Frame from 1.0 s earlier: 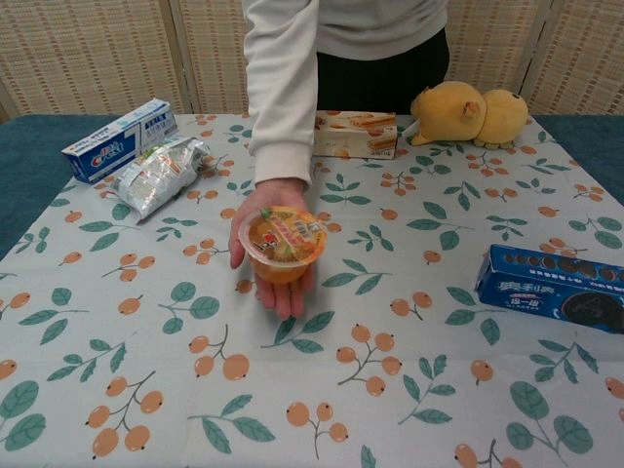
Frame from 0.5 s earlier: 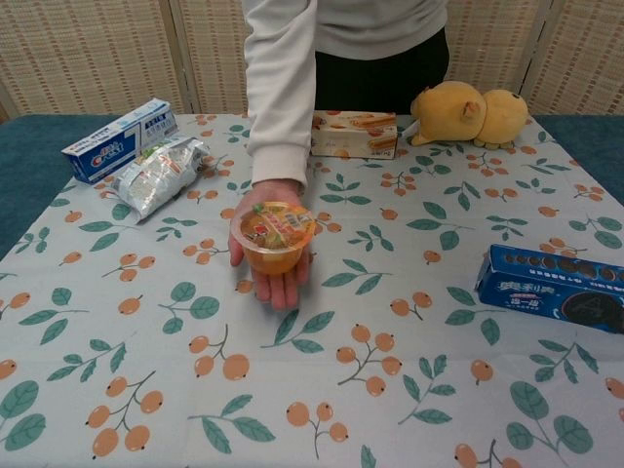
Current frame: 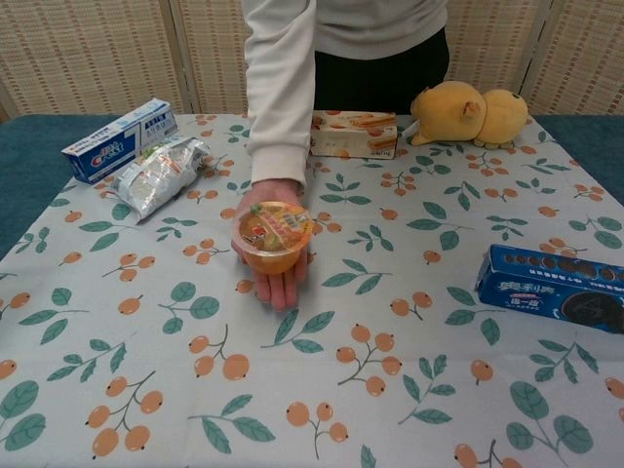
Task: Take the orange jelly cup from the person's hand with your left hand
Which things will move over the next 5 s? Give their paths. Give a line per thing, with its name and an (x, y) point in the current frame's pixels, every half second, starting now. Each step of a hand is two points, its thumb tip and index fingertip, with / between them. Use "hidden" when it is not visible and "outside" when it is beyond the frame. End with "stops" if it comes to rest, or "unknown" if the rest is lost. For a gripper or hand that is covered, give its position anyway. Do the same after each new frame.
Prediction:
orange jelly cup: (272, 238) (272, 238) (271, 238) (270, 237) (275, 237) (267, 224) (159, 196) (122, 219) (113, 235) stops
left robot hand: outside (72, 221)/(151, 133) (167, 245)/(248, 174) (236, 264)/(318, 204) (264, 276)/(339, 223) (266, 257)/(306, 227) (164, 227)/(201, 194) (126, 247)/(166, 211) (109, 245)/(167, 183) (62, 206)/(114, 133) outside

